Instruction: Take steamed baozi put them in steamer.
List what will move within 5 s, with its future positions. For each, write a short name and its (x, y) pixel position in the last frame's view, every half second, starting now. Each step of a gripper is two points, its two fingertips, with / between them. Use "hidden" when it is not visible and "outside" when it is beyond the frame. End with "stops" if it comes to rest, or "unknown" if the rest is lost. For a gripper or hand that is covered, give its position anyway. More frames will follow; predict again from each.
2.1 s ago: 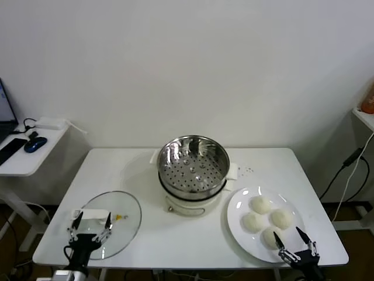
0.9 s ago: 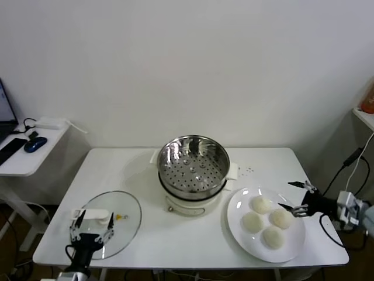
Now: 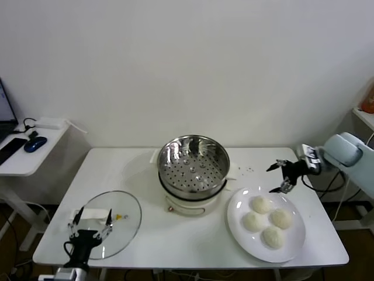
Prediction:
white baozi: (261, 204) (261, 204) (261, 204) (261, 204) (261, 204) (261, 202) (262, 193) (251, 165) (230, 144) (199, 139) (196, 149)
robot's left gripper: (83, 204)/(111, 206) (83, 204)/(111, 206) (83, 203)/(110, 205) (83, 203)/(110, 204) (83, 202)/(110, 204) (83, 203)/(110, 204) (82, 202)/(109, 203) (81, 200)/(109, 201) (81, 196)/(109, 198) stops
robot's right gripper: (266, 173)/(269, 194) (265, 184)/(272, 204) (263, 190)/(270, 209) (260, 194)/(267, 213) (258, 194)/(265, 213) (259, 196)/(265, 212) (259, 186)/(265, 201) (245, 153)/(257, 168) (216, 130)/(232, 140) (190, 135)/(207, 140) (188, 144)/(204, 148)

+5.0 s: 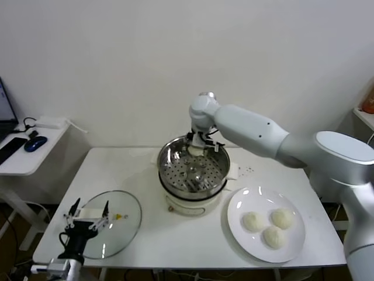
white baozi: (253, 222) (253, 222) (253, 222) (253, 222) (253, 222) (253, 222) (253, 222) (253, 222) (253, 221) (253, 218) (250, 199)
robot's right gripper: (188, 144)/(204, 148) (188, 151)/(204, 154) (186, 150)/(205, 155) (196, 141)/(216, 148) (241, 152)/(256, 170) (261, 190)/(270, 212) (259, 205)/(265, 227) (254, 209)/(259, 231) (252, 210)/(257, 231) (253, 212)/(257, 230) (255, 201)/(259, 220)

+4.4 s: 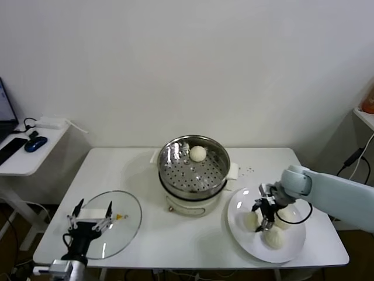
white baozi: (253, 221) (250, 203) (248, 184) (233, 173) (210, 167) (186, 161) (180, 162) (178, 164) stops
robot's left gripper: (83, 196)/(111, 198) (83, 196)/(110, 198) (83, 196)/(111, 198) (84, 191)/(112, 193) (83, 188)/(111, 190) (82, 188)/(110, 190) (81, 188)/(109, 189) (81, 188)/(110, 190) (81, 188)/(110, 190) (86, 188)/(114, 190) (84, 191)/(112, 193)
robot's right gripper: (253, 211)/(257, 230) (255, 206)/(259, 224) (251, 178)/(256, 198) (231, 153)/(236, 172) (204, 142)/(208, 159) (183, 151)/(186, 167) (178, 156)/(180, 172) (177, 156)/(179, 173) (180, 152)/(182, 170) (210, 155)/(216, 174) (256, 176)/(266, 198)

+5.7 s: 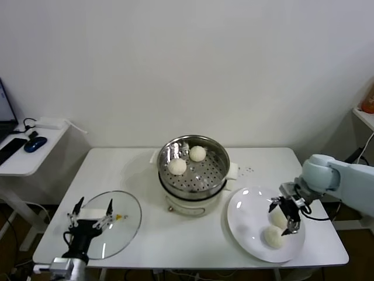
white baozi: (273, 237) (273, 237) (273, 237) (274, 237) (274, 234) (269, 219) (255, 189) (232, 168) (212, 167) (196, 177) (191, 182)
robot's right gripper: (270, 211)/(282, 234) (272, 221)/(284, 244) (270, 224)/(282, 247) (270, 225)/(281, 246) (270, 226)/(280, 244) (263, 210)/(274, 228) (247, 179)/(265, 195) (223, 158)/(244, 166) (198, 162)/(219, 166) (185, 174)/(205, 175) (181, 181)/(201, 182)

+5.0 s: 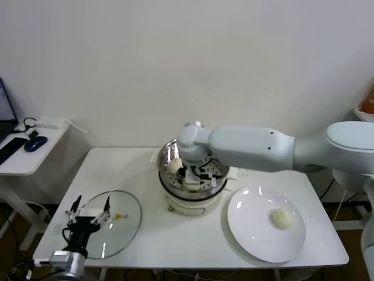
white baozi: (282, 218) (282, 218) (282, 218) (282, 218) (282, 218) (282, 218) (282, 218) (282, 218) (282, 217) (279, 213) (268, 190)
robot's left gripper: (81, 193)/(108, 193) (81, 193)/(108, 194) (82, 193)/(109, 194) (83, 190)/(111, 191) (87, 189)/(115, 191) (90, 190)/(117, 193) (91, 193)/(118, 196) (88, 194)/(115, 196) stops
robot's right gripper: (181, 181)/(201, 182) (177, 181)/(200, 183) (182, 172)/(205, 175) (216, 150)/(237, 162) (268, 164)/(280, 184) (288, 197)/(295, 220) (288, 204)/(294, 226) (280, 205)/(286, 226) (278, 206)/(284, 227) (278, 208)/(284, 226) (277, 197)/(282, 215)

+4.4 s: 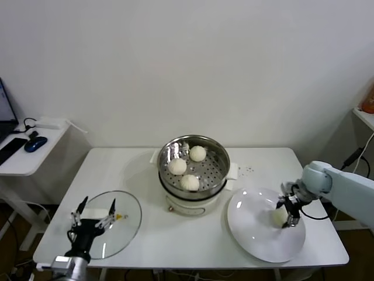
white baozi: (282, 217) (270, 194) (259, 172) (241, 153) (218, 151) (208, 159) (210, 163) (210, 167) stops
robot's left gripper: (87, 194)/(114, 196) (86, 192)/(113, 194) (88, 190)/(116, 192) (87, 185)/(114, 187) (82, 184)/(110, 185) (80, 186)/(109, 187) (80, 187)/(109, 188) (81, 187)/(109, 188) (82, 187)/(110, 188) (83, 186)/(111, 187) (86, 182)/(114, 183)
robot's right gripper: (278, 208)/(284, 226) (279, 201)/(284, 219) (263, 170)/(268, 188) (239, 143)/(244, 160) (212, 142)/(216, 158) (206, 154)/(208, 170) (208, 157)/(210, 173) (209, 160)/(210, 176) (208, 158)/(210, 176) (212, 150)/(214, 169) (217, 147)/(216, 167)

